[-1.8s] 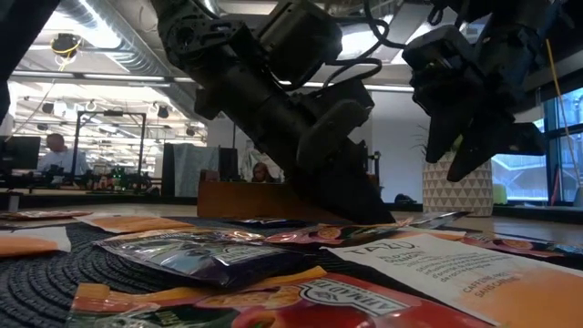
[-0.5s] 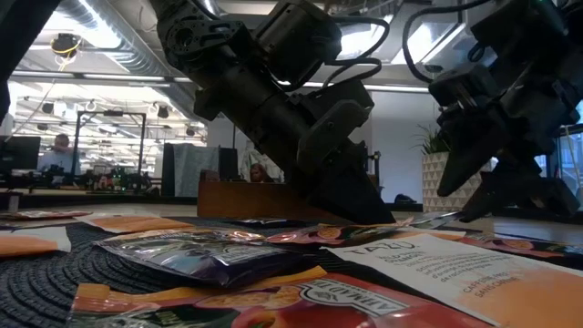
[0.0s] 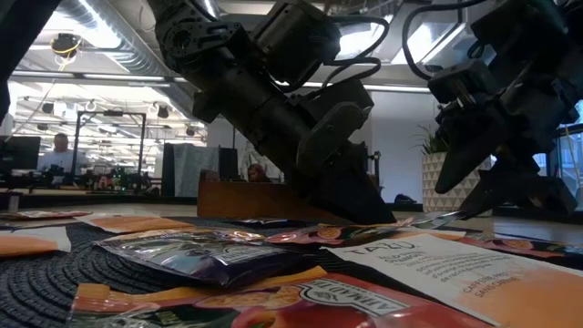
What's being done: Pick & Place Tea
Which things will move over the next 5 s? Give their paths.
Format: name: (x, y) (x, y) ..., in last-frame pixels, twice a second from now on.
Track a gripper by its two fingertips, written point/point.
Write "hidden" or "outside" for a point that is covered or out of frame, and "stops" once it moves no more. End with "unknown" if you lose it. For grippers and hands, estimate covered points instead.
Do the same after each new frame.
dark purple foil tea packet: (426, 222) (426, 222) (426, 222) (428, 222) (422, 224) (406, 181) (364, 52) (331, 18) (321, 3) hidden hidden
robot's left gripper: (378, 236)/(386, 236) (378, 236)/(386, 236) (378, 236)/(386, 236) (378, 236)/(386, 236) (378, 236)/(386, 235) (383, 150)/(390, 142) (332, 42)/(336, 27) outside outside outside outside
robot's right gripper: (437, 194)/(457, 218) (436, 198)/(451, 216) (426, 211)/(441, 229) (425, 217)/(439, 235) (431, 224)/(436, 230) (421, 193)/(424, 198) (379, 26)/(379, 31) outside outside outside outside

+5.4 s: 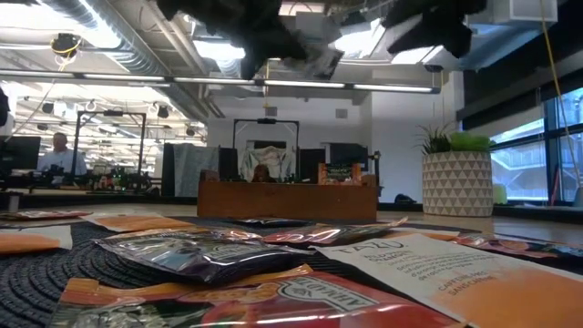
dark purple foil tea packet: (314, 56) (302, 93) (290, 130) (283, 156) (283, 166) (286, 182) (289, 194) (289, 195) hidden hidden (289, 195)
robot's left gripper: (306, 58)/(306, 58) (284, 106)/(284, 106) (282, 147)/(282, 147) (281, 152)/(281, 152) (279, 169)/(279, 169) (278, 171)/(277, 171) (279, 115)/(281, 110) (302, 67)/(305, 51) (291, 75)/(293, 56) (267, 97)/(271, 81) (241, 123)/(249, 112)
robot's right gripper: (385, 29)/(391, 54) (389, 42)/(396, 64) (389, 42)/(397, 64) (389, 41)/(397, 64) (389, 41)/(397, 64) (389, 42)/(397, 64) (364, 23)/(369, 47) (314, 130)/(321, 142) (269, 190)/(278, 193) (281, 219)/(284, 219) (290, 224)/(290, 224)

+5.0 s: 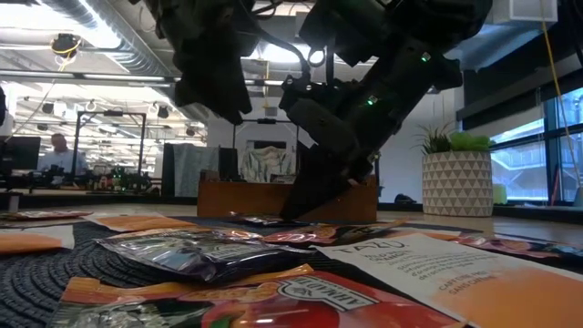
dark purple foil tea packet: (269, 220) (268, 220) (268, 220) (268, 219) (268, 218) (268, 217) (268, 216) (270, 215) (275, 206) (280, 187) (282, 164)
robot's left gripper: (241, 123)/(249, 112) (242, 156)/(252, 140) (227, 177)/(238, 163) (220, 204)/(233, 191) (234, 220)/(246, 207) (239, 216)/(250, 202) (242, 212)/(247, 206) (245, 208)/(245, 208) (252, 192)/(252, 192) (276, 107)/(276, 107) (272, 96)/(272, 96)
robot's right gripper: (290, 224)/(290, 224) (293, 227)/(294, 226) (294, 241)/(294, 240) (294, 241)/(294, 240) (294, 241)/(295, 241) (294, 241)/(295, 241) (294, 241)/(294, 240) (294, 239)/(294, 239) (295, 210)/(296, 209) (334, 136)/(334, 136) (356, 70)/(356, 71)

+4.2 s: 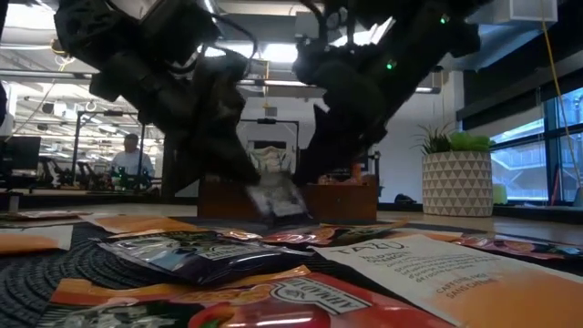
dark purple foil tea packet: (278, 200) (281, 178) (283, 155) (285, 150) (286, 170) (287, 187) (288, 194) stops
robot's left gripper: (259, 178)/(259, 178) (277, 98)/(277, 98) (272, 101)/(272, 101) (276, 138)/(276, 138) (279, 150)/(279, 150) (276, 157)/(276, 156) (282, 131)/(283, 126) (297, 74)/(294, 59) (308, 127)/(304, 112) (283, 193)/(275, 180) (286, 236)/(282, 229)
robot's right gripper: (297, 182)/(298, 182) (352, 90)/(352, 90) (358, 76)/(358, 78) (356, 80)/(356, 81) (356, 80)/(356, 81) (356, 80)/(356, 81) (362, 78)/(362, 80) (360, 68)/(360, 71) (335, 69)/(339, 84) (366, 85)/(392, 130) (370, 194)/(408, 228)

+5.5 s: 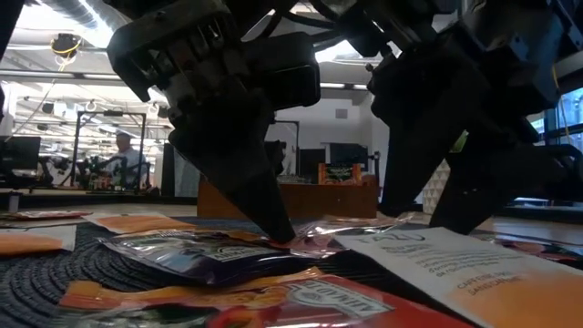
red and orange foil tea packet: (339, 233) (337, 232) (334, 231) (350, 133) (355, 35) (357, 7) (341, 2) (337, 2) hidden hidden hidden
robot's left gripper: (282, 241)/(278, 234) (294, 236)/(290, 228) (294, 221)/(291, 212) (312, 50)/(310, 31) (316, 10)/outside (319, 10)/outside (319, 9)/outside outside outside outside outside
robot's right gripper: (393, 221)/(434, 252) (352, 204)/(388, 233) (374, 222)/(379, 225) (376, 110)/(376, 110) (383, 10)/(383, 10) outside outside outside outside outside outside

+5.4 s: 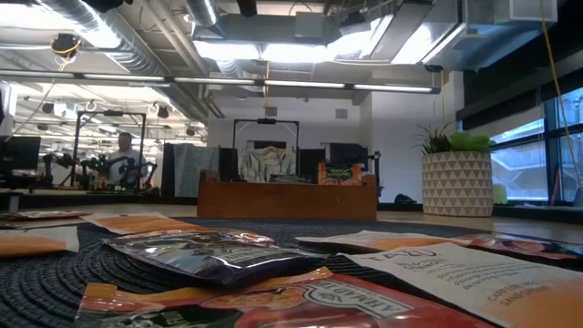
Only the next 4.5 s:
red and orange foil tea packet: hidden hidden (343, 115) (340, 164) (339, 181) (338, 190) stops
robot's left gripper: outside outside (250, 18)/outside (244, 13)/outside (244, 13)/outside (244, 13)/outside (270, 61)/(268, 33) (292, 137)/(295, 112) (297, 137)/(302, 112) (299, 138)/(307, 110)
robot's right gripper: outside outside (356, 118)/(356, 118) (354, 158)/(354, 158) (352, 161)/(352, 160) (359, 141)/(361, 139) (366, 77)/(369, 85) (404, 143)/(405, 148) (432, 253)/(433, 247) (433, 257)/(434, 250)

